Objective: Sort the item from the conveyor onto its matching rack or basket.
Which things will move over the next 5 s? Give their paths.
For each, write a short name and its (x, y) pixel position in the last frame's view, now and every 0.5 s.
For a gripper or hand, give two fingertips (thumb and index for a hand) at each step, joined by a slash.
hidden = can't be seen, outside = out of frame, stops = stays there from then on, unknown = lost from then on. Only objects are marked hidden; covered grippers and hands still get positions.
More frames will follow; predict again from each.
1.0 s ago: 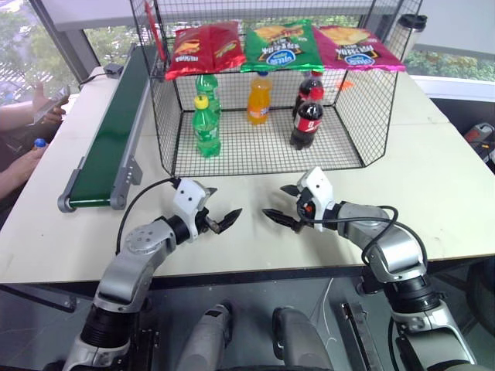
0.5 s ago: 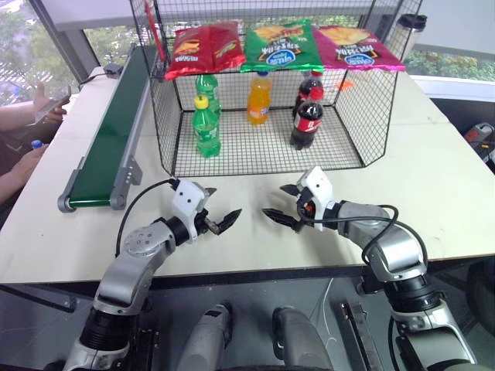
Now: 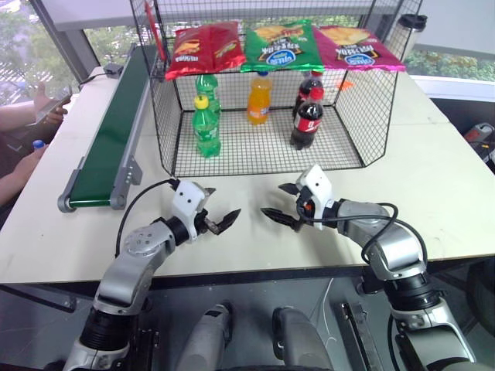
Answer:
orange soda bottle with blue cap: (47, 165) (41, 156) (103, 77) (126, 54) (116, 74) (104, 97) (92, 121) (83, 144) (96, 160) (169, 169) (242, 177)
left gripper: (216, 189)/(241, 209) (216, 189)/(241, 209) (166, 165)/(197, 180) (112, 157)/(149, 163) (81, 165)/(119, 164) (75, 165)/(114, 164) (70, 165)/(109, 163) (72, 165)/(111, 163) (96, 165)/(133, 166) (172, 172)/(197, 186) (249, 180)/(261, 206)
right gripper: (278, 186)/(260, 209) (278, 186)/(261, 209) (267, 177)/(251, 206) (255, 164)/(239, 196) (249, 156)/(232, 187) (249, 157)/(232, 189) stops
human hand on the left: (37, 151)/(48, 147) (29, 142)/(45, 139) (91, 59)/(105, 54) (74, 90)/(87, 83) (15, 182)/(22, 183) outside outside outside outside outside outside
human hand on the right: (42, 83)/(70, 100) (43, 83)/(71, 99) (46, 86)/(71, 99) (44, 85)/(71, 99) (43, 85)/(71, 99) (46, 90)/(71, 97) (50, 96)/(70, 96) (51, 96)/(71, 97) (52, 94)/(69, 101) (50, 96)/(67, 102) (48, 97)/(66, 103)

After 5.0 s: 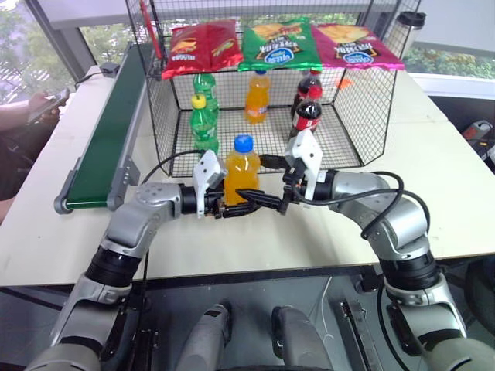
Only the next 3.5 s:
orange soda bottle with blue cap: (242, 177) (245, 183) (246, 184) (249, 177) (254, 153) (258, 128) (259, 127) (261, 131)
left gripper: (249, 180)/(261, 206) (252, 186)/(265, 212) (252, 187)/(265, 214) (242, 184)/(258, 211) (219, 174)/(242, 194) (196, 163)/(226, 177) stops
right gripper: (252, 158)/(235, 191) (251, 153)/(233, 185) (249, 158)/(233, 184) (252, 153)/(236, 177) (261, 131)/(242, 148) (270, 110)/(248, 119) (274, 102)/(248, 113) (280, 94)/(250, 109)

